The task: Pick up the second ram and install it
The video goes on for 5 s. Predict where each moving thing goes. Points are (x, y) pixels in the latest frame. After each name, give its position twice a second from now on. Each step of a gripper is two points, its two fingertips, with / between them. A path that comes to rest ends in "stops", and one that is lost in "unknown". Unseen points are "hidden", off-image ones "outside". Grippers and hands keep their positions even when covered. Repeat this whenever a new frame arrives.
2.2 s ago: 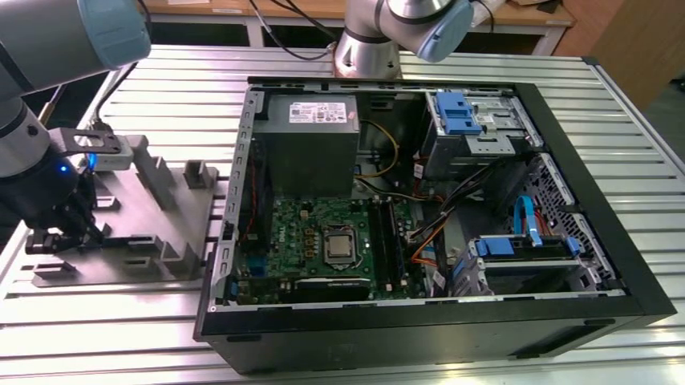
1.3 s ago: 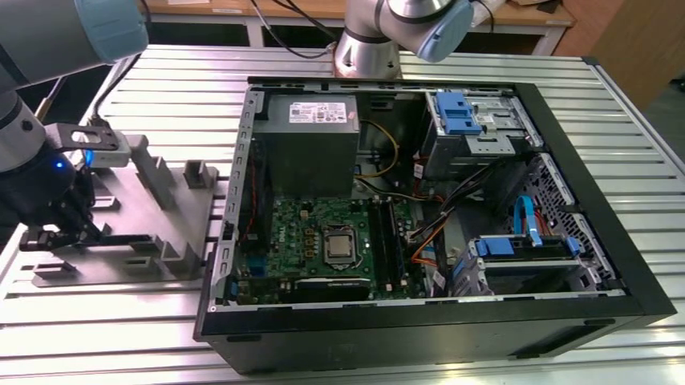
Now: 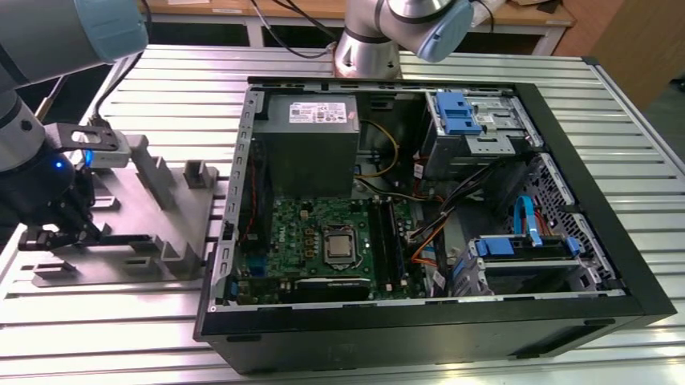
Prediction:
dark RAM stick: (102, 241) (102, 241) (99, 237) (94, 232) (91, 228) (87, 223) (83, 219) (79, 213) (74, 207) (68, 200) (61, 191)
gripper: (97, 243)/(96, 244) (97, 243)/(96, 244) (95, 241)/(94, 242) (88, 234)/(87, 235) (83, 230)/(83, 231) (79, 226)/(78, 227) (75, 222)/(74, 223) (70, 216)/(69, 218) (64, 210)/(63, 211) (57, 202)/(56, 203) (50, 194)/(49, 196)

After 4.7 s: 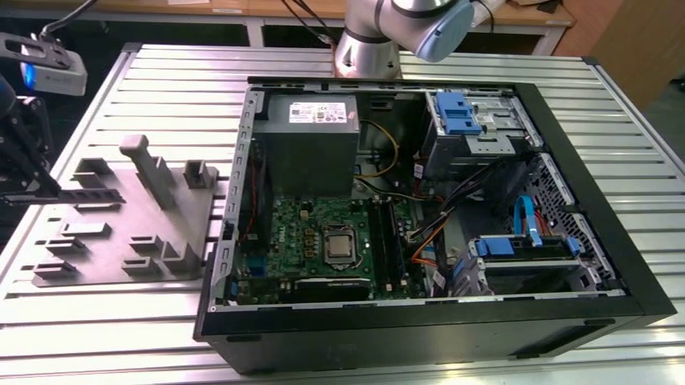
dark RAM stick: (65, 197) (58, 188) (51, 178) (44, 169) (31, 154) (20, 140) (10, 128) (9, 125) (12, 125) (24, 125) (42, 125)
gripper: (55, 199)/(54, 201) (46, 190)/(46, 192) (38, 182)/(38, 183) (29, 172)/(28, 173) (17, 158)/(17, 159) (5, 142)/(4, 144) outside outside outside (14, 128)/(13, 130) (33, 128)/(32, 130)

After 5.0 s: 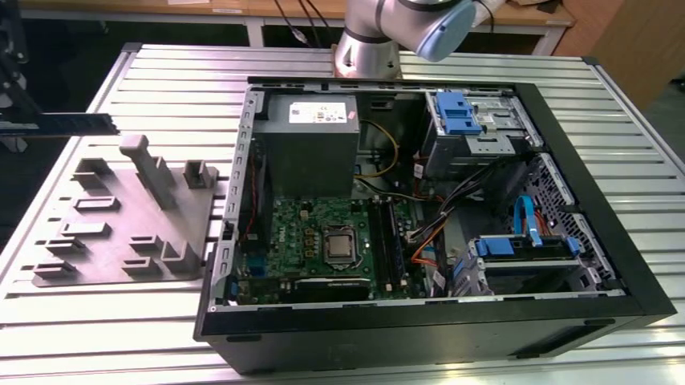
dark RAM stick: (42, 125) (60, 125) (78, 125) (102, 125) (123, 125) (143, 125) (167, 125) (190, 126) (213, 126) (236, 126) (258, 126)
gripper: (33, 128)/(32, 130) (52, 128)/(51, 130) (73, 128)/(72, 130) (97, 128)/(96, 130) (120, 128)/(119, 130) (137, 128)/(137, 130) (161, 128)/(160, 130) (184, 128)/(184, 130) (206, 128)/(206, 130) (229, 128)/(229, 130) (252, 128)/(252, 130)

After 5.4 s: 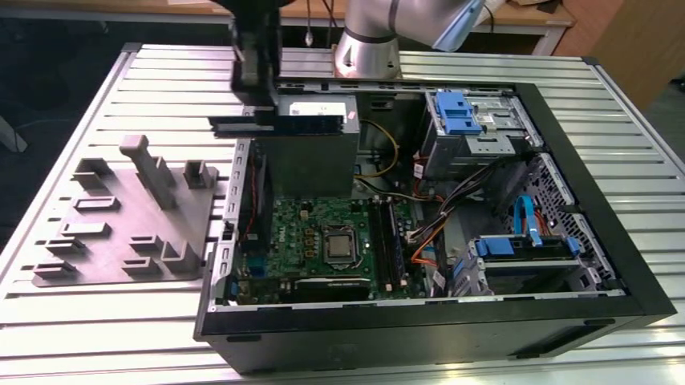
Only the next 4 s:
dark RAM stick: (276, 126) (298, 127) (320, 129) (339, 132) (348, 139) (353, 145) (355, 151) (355, 157) (354, 163)
gripper: (269, 128)/(269, 130) (292, 129)/(292, 130) (314, 130)/(314, 131) (332, 134)/(332, 135) (341, 140)/(341, 141) (347, 146)/(347, 147) (348, 152)/(348, 154) (348, 159)/(348, 160) (348, 165)/(348, 166)

